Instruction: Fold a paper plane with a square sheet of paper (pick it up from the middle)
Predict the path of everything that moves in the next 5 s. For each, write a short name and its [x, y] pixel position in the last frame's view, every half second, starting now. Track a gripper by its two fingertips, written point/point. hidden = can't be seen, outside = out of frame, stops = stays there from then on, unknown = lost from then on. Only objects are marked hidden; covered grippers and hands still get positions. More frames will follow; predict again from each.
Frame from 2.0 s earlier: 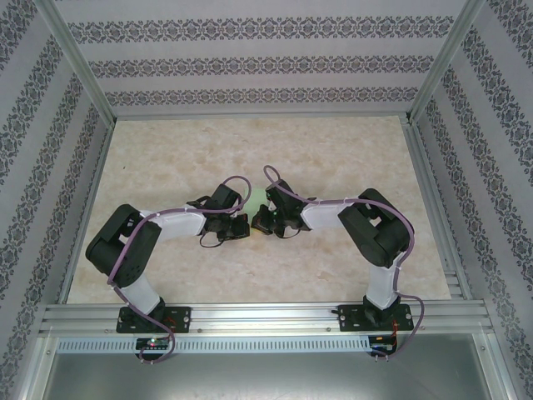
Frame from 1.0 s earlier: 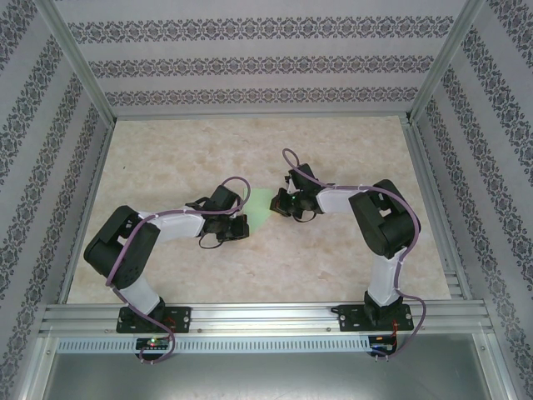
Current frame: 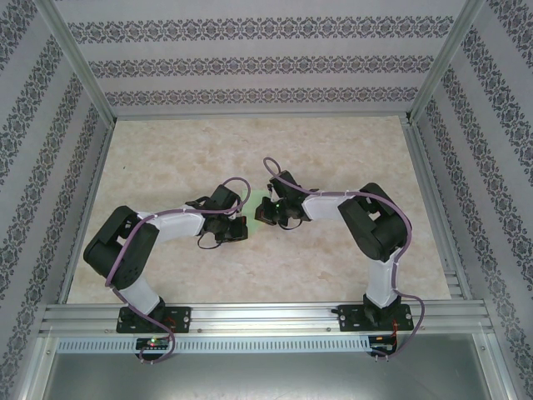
light green folded paper: [257, 209] [255, 212] [261, 215] [263, 216] [263, 216] [263, 215] [263, 214] [266, 210] [271, 204] [274, 211] [278, 218]
robot's left gripper: [245, 238]/[245, 238] [242, 245]/[243, 245] [240, 244]/[240, 244] [257, 224]/[257, 224] [249, 225]/[250, 225] [249, 225]/[249, 225] [249, 226]/[249, 226] [248, 224]/[250, 224] [242, 210]/[254, 210] [250, 212]/[263, 218] [260, 220]/[269, 229]
robot's right gripper: [256, 219]/[256, 219] [256, 221]/[256, 221] [269, 228]/[269, 228] [276, 210]/[285, 216] [273, 219]/[281, 225] [264, 217]/[270, 221] [265, 216]/[270, 220] [267, 217]/[267, 217] [277, 203]/[277, 203] [278, 208]/[278, 208] [276, 212]/[276, 212]

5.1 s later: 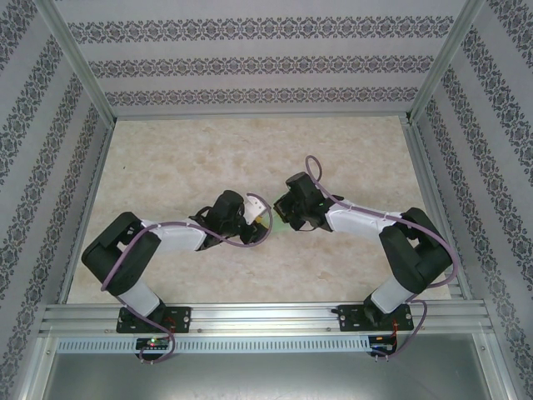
robot's left gripper: [261, 221]/[268, 230] [263, 223]/[266, 226] [265, 226]/[266, 227] [272, 229]/[272, 229] [272, 231]/[272, 231] [272, 231]/[272, 231] [267, 231]/[274, 233] [267, 226]/[272, 226] [268, 230]/[270, 230] [267, 230]/[269, 230] [270, 224]/[273, 225]
robot's right gripper: [276, 212]/[276, 212] [276, 212]/[276, 212] [277, 202]/[287, 214] [284, 213]/[295, 220] [282, 218]/[293, 224] stops

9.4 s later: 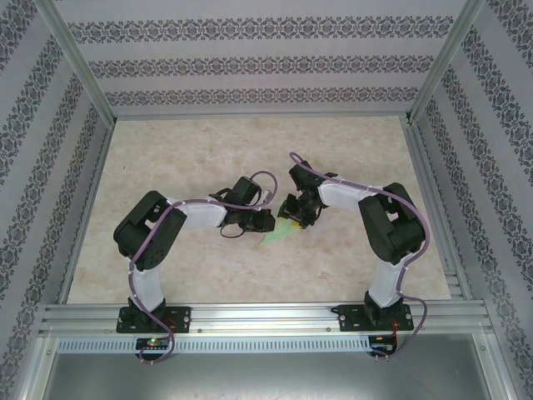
robot's right gripper: [282, 221]/[292, 227] [282, 221]/[293, 227] [282, 221]/[292, 227] [285, 207]/[295, 212] [280, 216]/[280, 216] [279, 222]/[279, 222] [287, 207]/[287, 207] [279, 216]/[279, 216] [286, 212]/[286, 212] [306, 195]/[306, 195] [286, 209]/[286, 209]

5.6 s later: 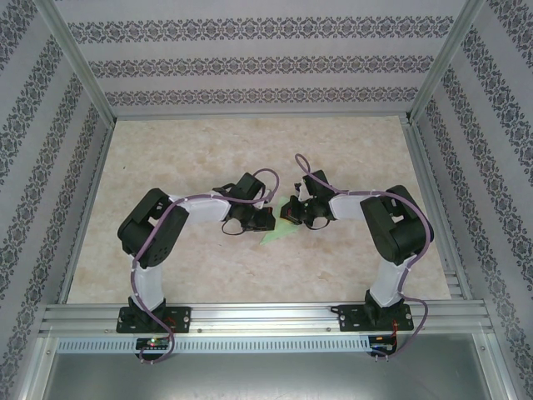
robot's left gripper: [272, 229]/[273, 228] [271, 236]/[276, 235] [275, 237]/[280, 236] [270, 237]/[274, 237] [268, 237]/[271, 236] [266, 238]/[268, 238] [260, 242]/[261, 242] [269, 230]/[269, 230] [264, 236]/[264, 236] stops
robot's right gripper: [280, 218]/[280, 218] [280, 218]/[280, 218] [279, 218]/[279, 218] [279, 218]/[279, 218] [279, 218]/[279, 218] [279, 218]/[279, 218] [279, 218]/[279, 218] [279, 218]/[279, 218] [279, 218]/[279, 218] [278, 212]/[278, 213] [269, 228]/[269, 228]

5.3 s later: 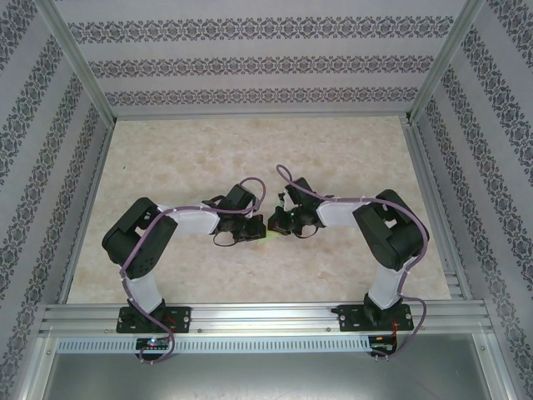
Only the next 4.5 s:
light green folded paper: [282, 219] [282, 219] [282, 217] [282, 218] [280, 218] [278, 219] [277, 219] [276, 219] [271, 211] [265, 185]
robot's left gripper: [263, 237]/[263, 237] [262, 236]/[263, 236] [262, 235]/[262, 235] [261, 235]/[262, 235] [261, 235]/[262, 235] [258, 235]/[262, 234] [241, 213]/[254, 209] [226, 218]/[248, 210] [226, 219]/[247, 208] [248, 206]/[259, 194]
robot's right gripper: [268, 230]/[268, 230] [275, 217]/[275, 217] [289, 199]/[289, 199] [270, 221]/[270, 221] [293, 201]/[293, 201] [300, 191]/[306, 195] [282, 210]/[290, 216] [273, 210]/[279, 215] [268, 206]/[269, 206] [260, 179]/[260, 180]

